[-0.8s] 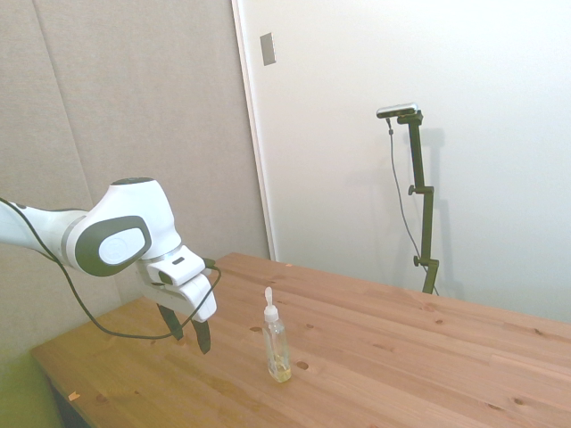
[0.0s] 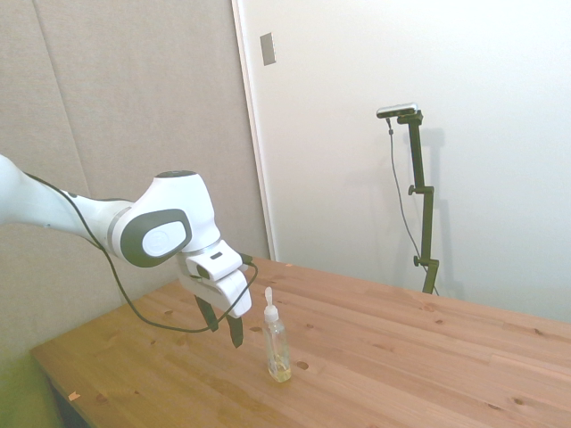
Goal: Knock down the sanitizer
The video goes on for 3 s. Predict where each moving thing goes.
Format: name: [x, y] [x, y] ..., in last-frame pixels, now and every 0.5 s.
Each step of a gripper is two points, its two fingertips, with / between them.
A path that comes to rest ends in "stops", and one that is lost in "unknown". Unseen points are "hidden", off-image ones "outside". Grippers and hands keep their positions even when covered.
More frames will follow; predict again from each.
clear sanitizer pump bottle: [277, 342] [277, 342] [277, 342] [279, 341] [309, 346] [328, 350] [328, 350]
gripper: [238, 341]/[216, 326] [248, 331]/[233, 322] [244, 335]/[238, 331] [253, 335]/[253, 335] [283, 317]/[283, 317] [321, 314]/[321, 314] [326, 311]/[326, 311]

